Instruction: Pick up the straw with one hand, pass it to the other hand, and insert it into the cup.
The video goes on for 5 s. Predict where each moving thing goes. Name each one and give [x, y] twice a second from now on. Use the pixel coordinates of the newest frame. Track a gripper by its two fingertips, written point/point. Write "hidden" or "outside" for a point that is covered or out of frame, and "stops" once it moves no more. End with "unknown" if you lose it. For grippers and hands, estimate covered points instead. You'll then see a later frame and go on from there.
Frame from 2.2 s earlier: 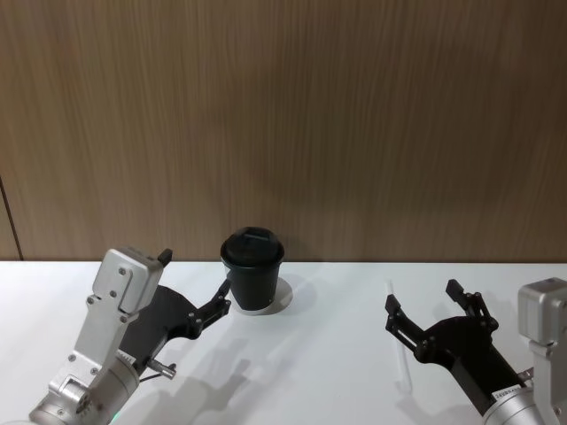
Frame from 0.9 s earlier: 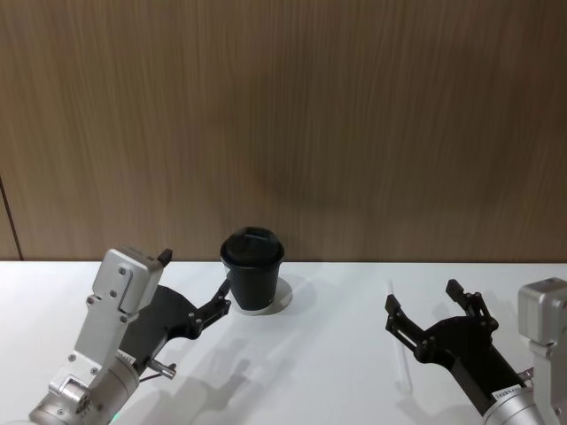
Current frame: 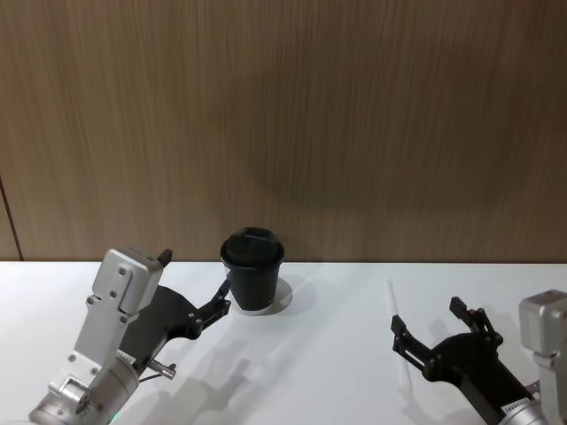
right gripper: [396, 318]/[455, 300] [390, 337]/[446, 317] [383, 352]/[437, 331] [378, 361]/[430, 344] [378, 367]/[430, 352] [375, 367]/[427, 352] stops

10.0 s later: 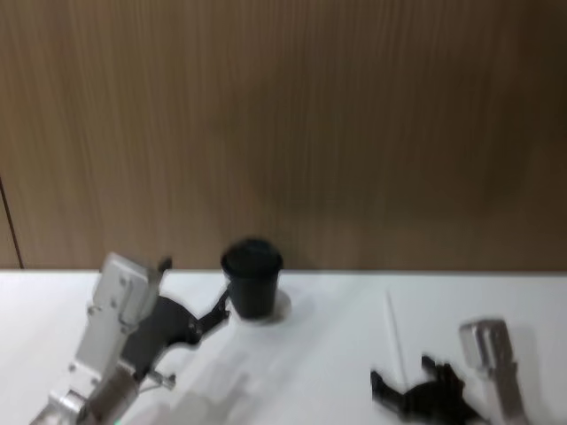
right gripper: [374, 373]/[425, 359] [382, 302]/[437, 287] [390, 230]/[448, 215] [392, 216]/[450, 201] [392, 215]/[450, 200] [392, 215]/[450, 200] [392, 215]/[450, 200] [392, 215]/[450, 200] [392, 215]/[450, 200] [391, 233]/[450, 218] [390, 255]/[450, 240]

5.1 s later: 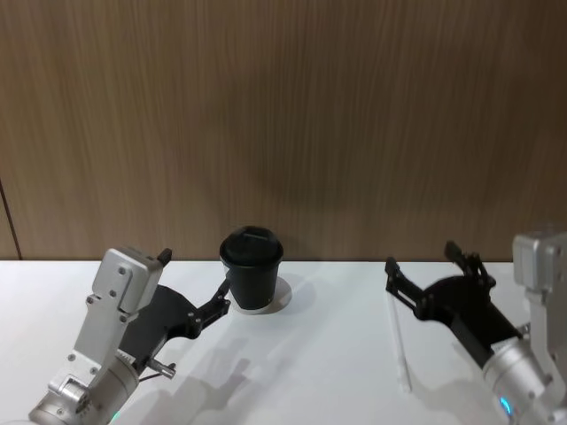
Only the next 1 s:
right gripper: [390, 259]/[450, 244] [390, 296]/[451, 281] [391, 297]/[451, 282]

